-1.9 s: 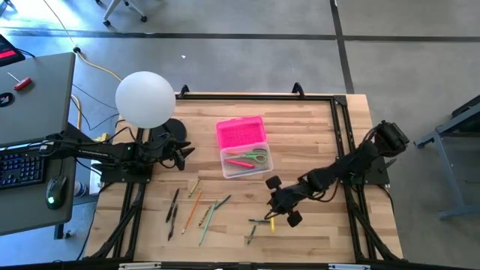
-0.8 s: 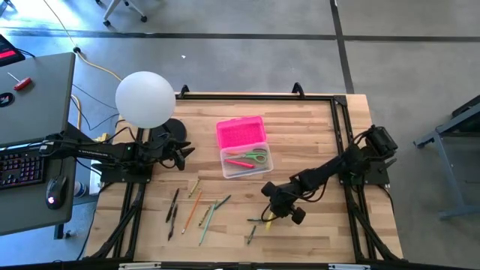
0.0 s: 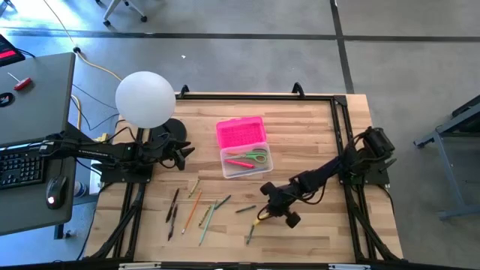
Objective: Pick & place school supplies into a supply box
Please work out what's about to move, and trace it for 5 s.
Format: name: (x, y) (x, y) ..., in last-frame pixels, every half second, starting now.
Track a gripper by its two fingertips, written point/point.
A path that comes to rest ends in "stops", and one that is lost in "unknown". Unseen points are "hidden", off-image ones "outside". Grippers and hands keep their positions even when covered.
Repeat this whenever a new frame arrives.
yellow marker: (265, 217) (261, 218) (261, 217) (261, 217) (261, 217) (258, 212) (250, 194) (245, 169) (241, 158) stops
blue crayon: (245, 209) (242, 199) (240, 193) stops
green crayon: (250, 235) (243, 233) (238, 232) (235, 231) stops
robot's right gripper: (269, 216)/(268, 215) (267, 217)/(265, 214) (270, 211)/(268, 207) (272, 210)/(270, 207) (266, 212)/(264, 209) (264, 213)/(263, 212) (252, 200)/(251, 199) (250, 161)/(250, 160) (243, 158)/(243, 155) (240, 190)/(238, 185) (241, 194)/(239, 190)

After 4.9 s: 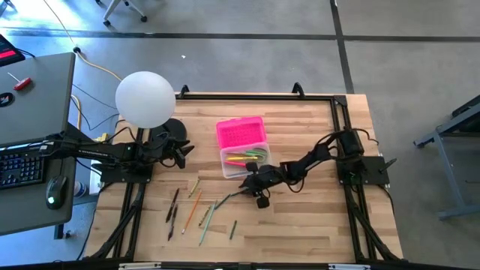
blue crayon: (240, 193) (239, 191) (241, 184) (244, 172) (244, 174) stops
robot's right gripper: (240, 194)/(239, 189) (241, 194)/(241, 193) (235, 192)/(235, 191) (244, 172)/(243, 171) (240, 171)/(239, 167) (239, 207)/(237, 203) (228, 229)/(225, 226) (231, 235)/(229, 234) (233, 233)/(231, 231) (231, 236)/(230, 236) (226, 222)/(225, 221)

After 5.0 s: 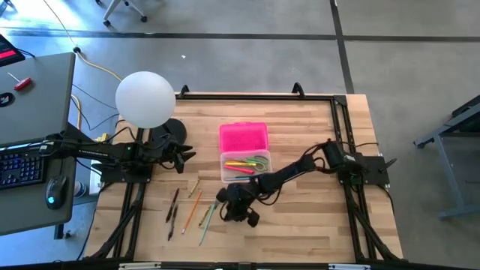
robot's left gripper: (193, 148)/(196, 153) (193, 148)/(196, 154) (193, 149)/(196, 154) (193, 149)/(196, 155) (196, 153)/(196, 159) (185, 159)/(186, 166) (170, 189)/(175, 195) (167, 193)/(174, 198) (171, 195)/(177, 199) (171, 194)/(176, 197) (181, 190)/(181, 190)
robot's right gripper: (226, 222)/(225, 221) (226, 189)/(225, 189) (229, 168)/(228, 166) (227, 165)/(227, 163) (221, 172)/(220, 170) (222, 172)/(222, 170) (223, 172)/(222, 170) (223, 173)/(223, 171) (224, 173)/(223, 171) (224, 173)/(223, 171) (228, 183)/(227, 182)

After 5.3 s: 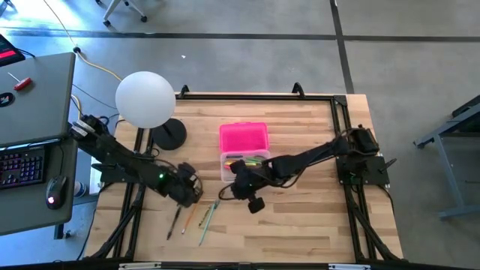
black pen: (185, 194) (223, 163) (235, 162) (242, 168) (243, 173) stops
robot's left gripper: (194, 183)/(195, 184) (232, 164)/(232, 165) (248, 159)/(248, 160) (244, 159)/(246, 166) (222, 155)/(223, 161) (189, 173)/(191, 178) (169, 205)/(173, 208) (178, 212)/(181, 216) (182, 216)/(185, 219) (188, 206)/(191, 210) (189, 204)/(192, 208)
robot's right gripper: (233, 193)/(232, 191) (248, 194)/(248, 192) (264, 209)/(263, 208) (264, 209)/(264, 208) (263, 208)/(263, 207) (260, 205)/(260, 203) (259, 203)/(259, 202) (258, 199)/(257, 198) (254, 194)/(254, 193) stops

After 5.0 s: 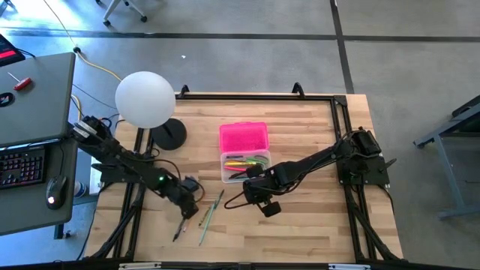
black pen: (181, 225) (179, 225) (179, 225) (172, 224) (179, 218) (215, 188) (242, 172) stops
robot's left gripper: (189, 204)/(192, 208) (179, 208)/(183, 212) (177, 212)/(182, 214) (175, 217)/(180, 219) (182, 213)/(183, 213) (223, 176)/(223, 177) (249, 162)/(249, 164) (249, 159)/(251, 166) (210, 148)/(213, 155) (182, 157)/(187, 162) (185, 178)/(190, 182)
robot's right gripper: (255, 196)/(254, 195) (255, 198)/(255, 196) (256, 198)/(256, 196) (256, 198)/(256, 196) (256, 198)/(256, 196) (271, 204)/(270, 202) (274, 206)/(273, 204) (273, 206)/(272, 204) (271, 205)/(271, 203) stops

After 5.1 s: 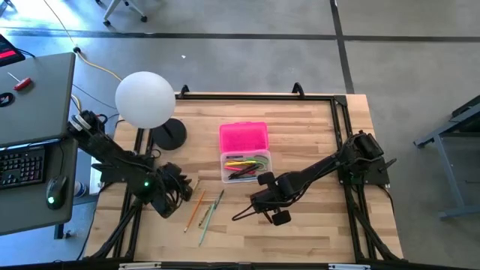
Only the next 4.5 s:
robot's left gripper: (187, 177)/(192, 181) (192, 182)/(196, 186) (192, 184)/(197, 187) (195, 182)/(200, 186) (194, 182)/(199, 186) (194, 182)/(199, 185) (194, 182)/(199, 186) (195, 180)/(200, 184) stops
robot's right gripper: (268, 203)/(267, 201) (266, 200)/(265, 199) (263, 195)/(262, 194) (258, 192)/(257, 190) (251, 189)/(251, 188) (251, 189)/(250, 188) (250, 189)/(249, 188) (245, 191)/(245, 190) (260, 201)/(259, 201) (261, 202)/(260, 201)

